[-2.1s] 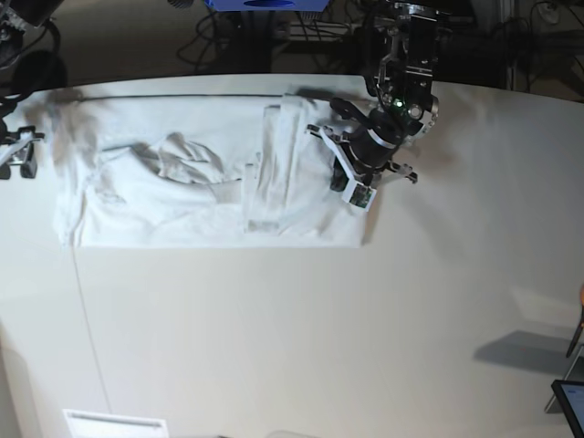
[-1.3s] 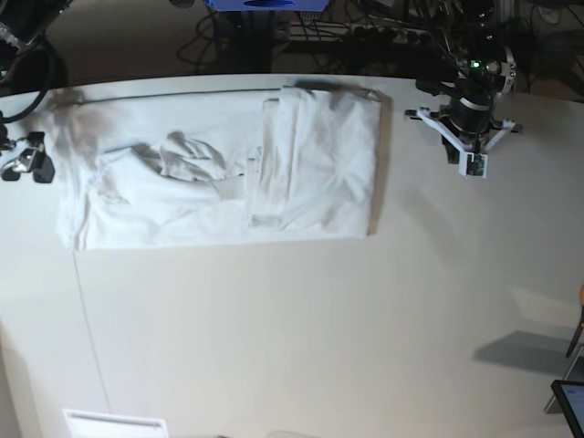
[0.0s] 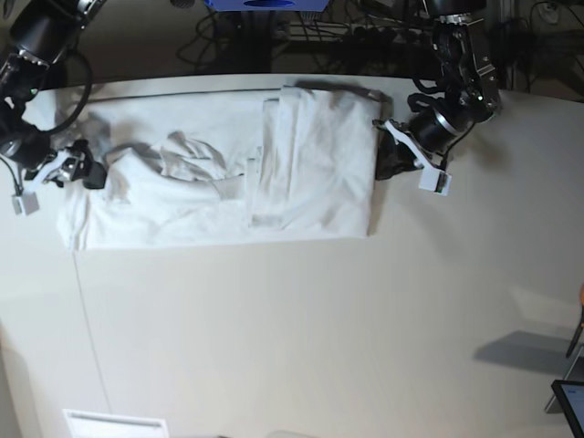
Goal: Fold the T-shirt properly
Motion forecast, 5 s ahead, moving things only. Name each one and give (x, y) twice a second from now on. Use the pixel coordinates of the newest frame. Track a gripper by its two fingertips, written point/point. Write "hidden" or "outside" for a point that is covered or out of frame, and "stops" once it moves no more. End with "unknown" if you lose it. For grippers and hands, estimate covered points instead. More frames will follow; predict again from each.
white T-shirt: (217, 168) (200, 169) (182, 170) (164, 172) (170, 178) (176, 184) (181, 188) (186, 189) (192, 190) (196, 193) (187, 192)
robot's left gripper: (370, 166)/(370, 166) (363, 171)/(363, 171) (328, 173)/(328, 173) (324, 183)/(324, 183) (279, 189)/(279, 189) (280, 194)/(280, 194) (263, 205)/(262, 205) (262, 208)/(262, 208) (262, 213)/(262, 213) (259, 213)/(259, 213) (255, 211)/(255, 211)
robot's right gripper: (109, 180)/(84, 177) (110, 177)/(87, 174) (93, 167)/(91, 167) (49, 191)/(45, 191) (63, 204)/(59, 204) (113, 209)/(109, 209) (160, 205)/(156, 206) (154, 203)/(150, 204) (187, 185)/(183, 187) (224, 180)/(220, 183) (248, 170)/(207, 194)

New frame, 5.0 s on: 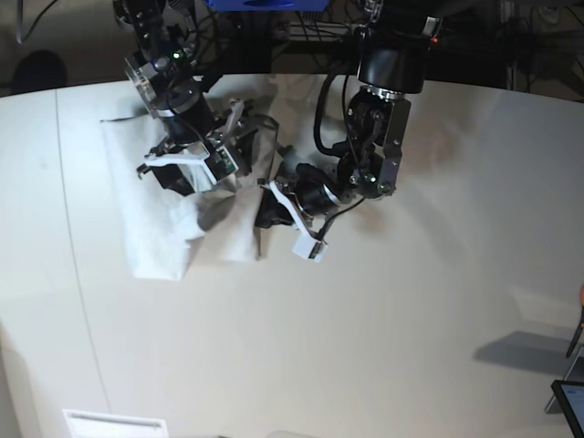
robot's left gripper: (255, 211)/(255, 211) (278, 218)/(278, 218) (322, 205)/(322, 205) (286, 192)/(286, 192) (266, 186)/(266, 186) (311, 170)/(311, 170) (220, 139)/(220, 139) (224, 146)/(224, 146) (220, 170)/(220, 170) (225, 175)/(225, 175) (225, 175)/(225, 175)
robot's right gripper: (248, 170)/(207, 194) (243, 177)/(199, 199) (159, 202)/(158, 202) (222, 142)/(222, 143) (240, 134)/(239, 134) (205, 181)/(204, 181) (65, 211)/(64, 211) (84, 190)/(84, 190) (93, 169)/(92, 169) (127, 163)/(126, 163) (137, 146)/(136, 146)

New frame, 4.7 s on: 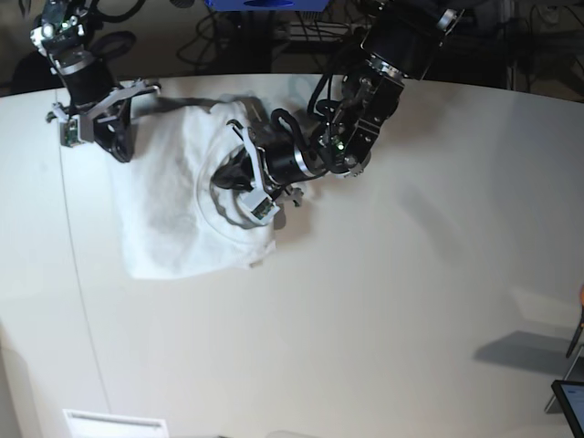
white T-shirt: (191, 191) (191, 189) (197, 193) (203, 199) (205, 201) (205, 201) (204, 200) (201, 200) stops
robot's left gripper: (225, 175)/(225, 175) (228, 175)/(228, 175) (229, 178)/(229, 178) (232, 215)/(232, 215) (221, 254)/(221, 254) (231, 257)/(231, 257) (230, 256)/(230, 256) (230, 253)/(230, 253) (230, 253)/(229, 253) (230, 253)/(230, 253) (225, 252)/(225, 252)
robot's right gripper: (133, 156)/(133, 156) (136, 140)/(135, 140) (123, 175)/(122, 175) (122, 196)/(122, 196) (121, 210)/(121, 210) (163, 238)/(162, 238) (156, 229)/(155, 230) (125, 254)/(124, 254) (151, 254)/(151, 254) (133, 253)/(133, 253) (108, 248)/(108, 249)

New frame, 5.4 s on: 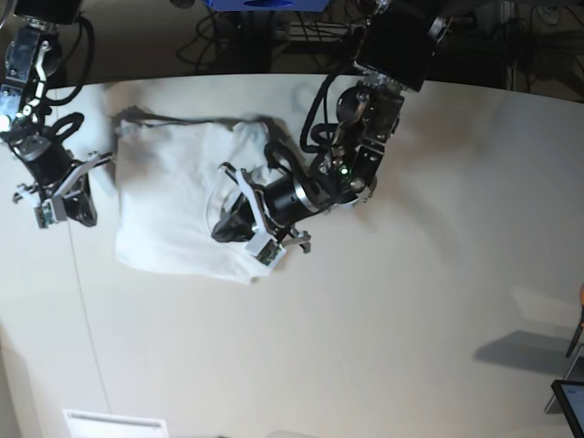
white T-shirt: (196, 199) (196, 199) (187, 209) (173, 237) (170, 243) (170, 243) (170, 242) (170, 240) (173, 235) stops
robot's left gripper: (218, 226)/(218, 226) (254, 178)/(254, 178) (248, 207)/(248, 207) (222, 268)/(222, 268) (222, 328)/(222, 328) (275, 275)/(275, 275) (276, 233)/(276, 233) (253, 275)/(253, 275) (259, 302)/(259, 302) (342, 258)/(342, 258) (381, 196)/(381, 196)
robot's right gripper: (100, 222)/(99, 222) (98, 221)/(97, 221) (100, 205)/(100, 205) (106, 165)/(106, 165) (153, 160)/(152, 160) (77, 208)/(77, 208) (68, 239)/(67, 239) (97, 218)/(97, 219) (106, 177)/(106, 177) (41, 239)/(40, 240) (144, 264)/(130, 273)

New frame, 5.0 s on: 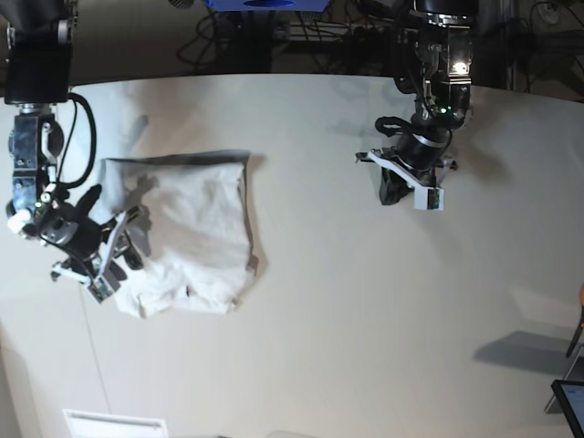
white T-shirt: (174, 234) (174, 234) (174, 234) (174, 234) (174, 234) (174, 236) (175, 242) (179, 249) (185, 252) stops
robot's left gripper: (381, 196)/(381, 196) (379, 196)/(379, 196) (378, 196)/(378, 196) (375, 196)/(375, 196) (376, 196)/(375, 196) (376, 196)/(376, 196) (377, 197)/(376, 197) (377, 196)/(376, 196) (377, 197)/(376, 197) (346, 204)/(345, 204) (302, 279)/(301, 279)
robot's right gripper: (144, 264)/(130, 273) (158, 275)/(128, 295) (224, 264)/(199, 288) (243, 276)/(218, 296) (238, 275)/(214, 292) (228, 284)/(226, 285) (226, 309)/(224, 311) (220, 317)/(218, 319) (211, 329)/(208, 330) (158, 367)/(130, 374) (119, 312)/(91, 317)

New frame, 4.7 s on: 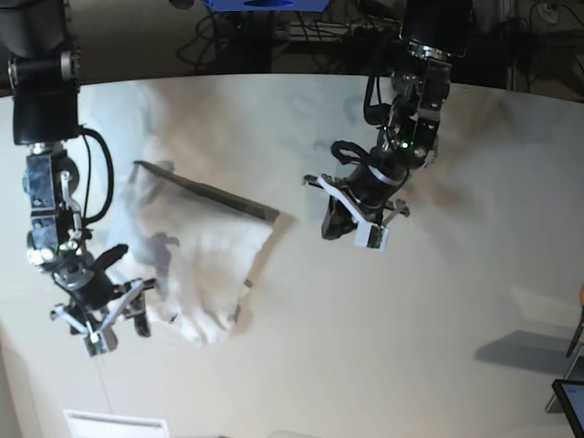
robot's left gripper: (323, 228)/(322, 228) (256, 301)/(256, 301) (211, 257)/(211, 257) (234, 238)/(234, 238) (233, 292)/(233, 292) (210, 260)/(210, 260) (241, 267)/(241, 267) (210, 247)/(210, 247) (242, 243)/(242, 243) (266, 283)/(266, 283) (226, 276)/(226, 276)
robot's right gripper: (152, 333)/(124, 341) (109, 305)/(81, 308) (107, 294)/(79, 297) (119, 313)/(94, 315) (132, 263)/(131, 264) (137, 228)/(137, 228) (122, 224)/(121, 224) (172, 206)/(171, 206) (161, 192)/(160, 192) (129, 221)/(129, 221) (151, 228)/(151, 228)

